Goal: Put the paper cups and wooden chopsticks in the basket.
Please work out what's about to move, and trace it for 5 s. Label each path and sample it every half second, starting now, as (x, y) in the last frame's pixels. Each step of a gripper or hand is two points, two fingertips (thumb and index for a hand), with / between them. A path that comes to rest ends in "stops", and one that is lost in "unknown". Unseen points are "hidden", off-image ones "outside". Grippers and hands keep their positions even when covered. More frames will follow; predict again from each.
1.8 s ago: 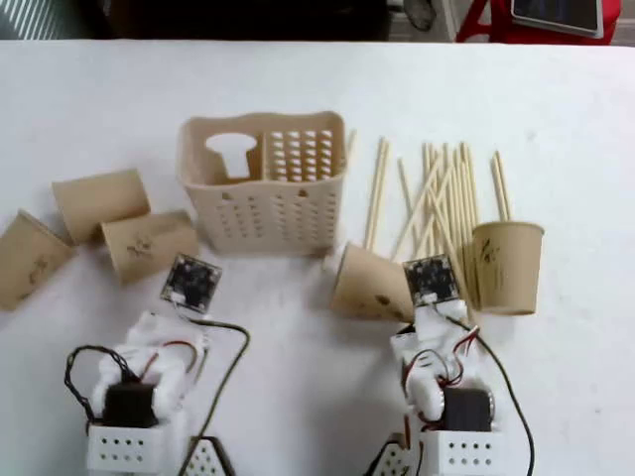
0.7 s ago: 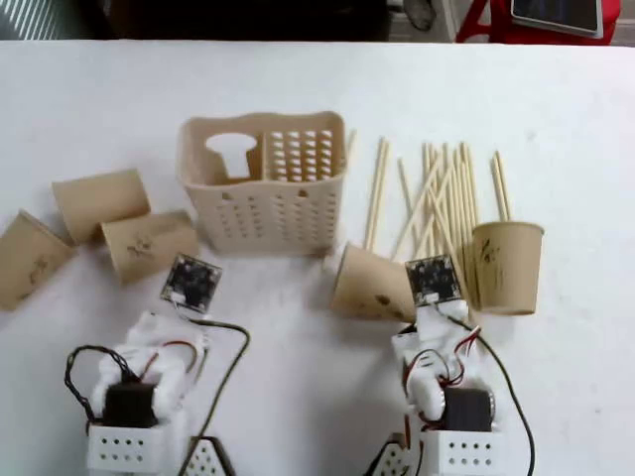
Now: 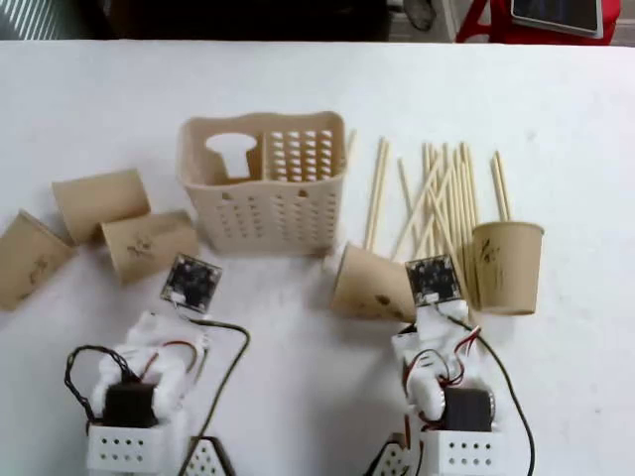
brown paper cup: (507, 268) (507, 268) (507, 268) (507, 268) (507, 268) (507, 268) (507, 268) (509, 270) (515, 279) (545, 287) (561, 305)
brown paper cup: (375, 285) (375, 285) (375, 285) (376, 301) (377, 310) stops
right gripper: (419, 315)/(432, 313) (419, 315)/(432, 313) (420, 315)/(434, 313) (456, 314)/(493, 302) (499, 283)/(552, 274) (533, 233)/(587, 250) (536, 240)/(590, 257) (506, 264)/(564, 267) (482, 289)/(546, 284) (512, 309)/(564, 291) (528, 323)/(576, 302)

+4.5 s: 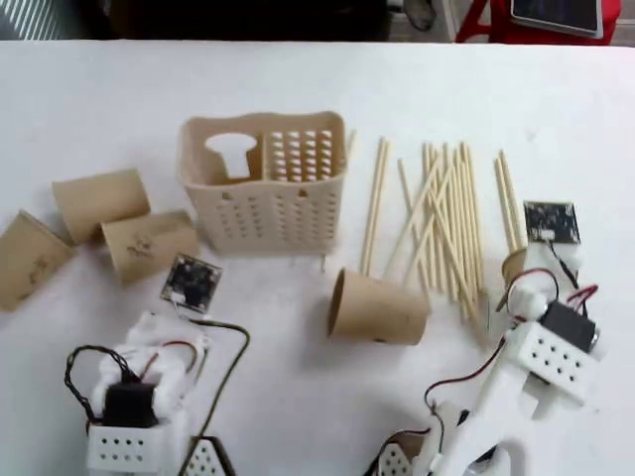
brown paper cup: (545, 287) (561, 305) (577, 323) (590, 338) hidden (566, 278) (467, 200) (365, 118) (349, 99) (384, 97) (480, 164)
right gripper: (512, 309)/(564, 291) (528, 323)/(576, 302) (543, 336)/(589, 313) (558, 347)/(598, 323) (565, 348)/(592, 334) (549, 294)/(577, 304) (444, 207)/(486, 207) (339, 129)/(394, 115) (323, 111)/(381, 97) (351, 106)/(411, 107) (451, 175)/(491, 182)

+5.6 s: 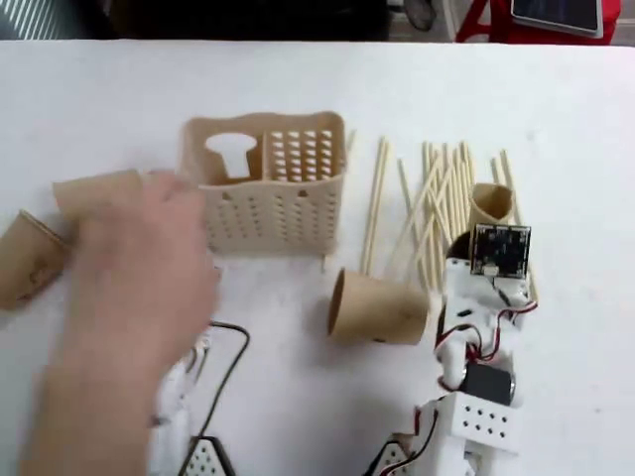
brown paper cup: (488, 223) (484, 227) (479, 231) (474, 235) (474, 235) (472, 235) (464, 233) (421, 159) (317, 85) (297, 104) (277, 123)
brown paper cup: (377, 308) (385, 330) (392, 351) (400, 372) (400, 372) (400, 372) (400, 372) (394, 369) stops
beige plastic basket: (263, 183) (269, 206) (275, 228) (281, 250) (274, 236) (269, 228) stops
wooden chopstick: (338, 201) (346, 203) (353, 205) (360, 207) stops
right gripper: (467, 233)/(502, 238) (463, 237)/(498, 241) (459, 241)/(494, 244) (455, 245)/(490, 247) (455, 245)/(490, 247) (452, 245)/(488, 246) (446, 244)/(482, 242) (402, 172)/(446, 154) (295, 101)/(335, 89) (276, 121)/(316, 108) (257, 142)/(297, 127)
human hand: (214, 276)/(192, 185) (261, 286)/(224, 188) (308, 296)/(255, 190) (355, 305)/(287, 192) (309, 286)/(286, 219) (281, 275)/(286, 235) outside outside outside outside outside

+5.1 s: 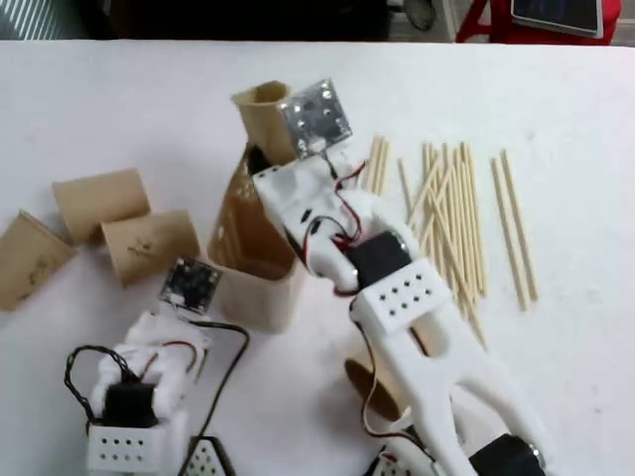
brown paper cup: (273, 127) (261, 120) (271, 132) (286, 138) (288, 145) (286, 147) (285, 148) stops
right gripper: (253, 146)/(294, 131) (244, 142)/(284, 123) (241, 138)/(299, 107) (242, 126)/(309, 83) (270, 146)/(342, 98) (288, 120)/(355, 83) (302, 81)/(360, 59) (297, 86)/(346, 71) (264, 158)/(302, 139) (245, 189)/(274, 169) (246, 159)/(269, 142)

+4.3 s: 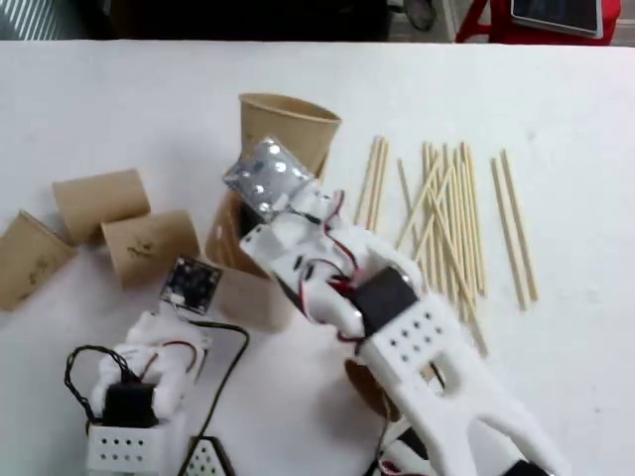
brown paper cup: (284, 147) (283, 145) (282, 143) (281, 141) (279, 150) (278, 159) (276, 158) (273, 156) (275, 156) stops
beige plastic basket: (266, 227) (264, 222) (262, 218) (260, 213) stops
right gripper: (244, 201)/(276, 179) (245, 171)/(271, 153) (247, 141)/(267, 127) (248, 110)/(262, 100) (246, 137)/(260, 127) (243, 165)/(258, 154) (263, 147)/(277, 138) (282, 130)/(297, 122) (314, 157)/(328, 149) (355, 278)/(368, 248) (364, 372)/(371, 313)

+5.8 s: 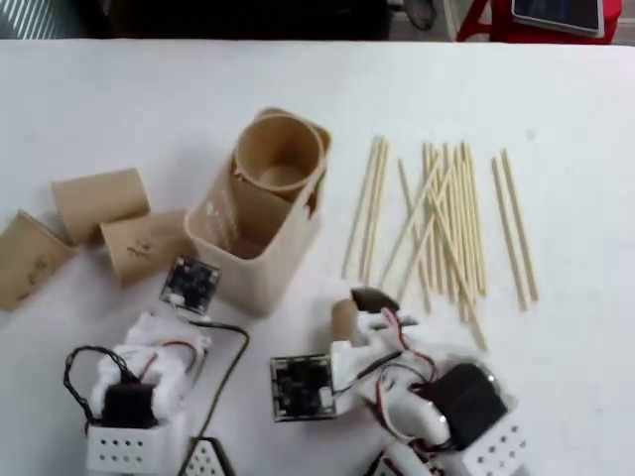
brown paper cup: (361, 349) (358, 347) (357, 341) (374, 325) (388, 313) (394, 248) (311, 196) (291, 172) (271, 169) (272, 160) (280, 147)
right gripper: (347, 364)/(352, 292) (354, 379)/(336, 324) (364, 352)/(366, 295) (380, 324)/(390, 267) (386, 306)/(406, 289) (417, 252)/(434, 238) (337, 185)/(352, 166) (317, 167)/(334, 152) (297, 168)/(314, 154) (295, 169)/(321, 152) (299, 169)/(336, 149)

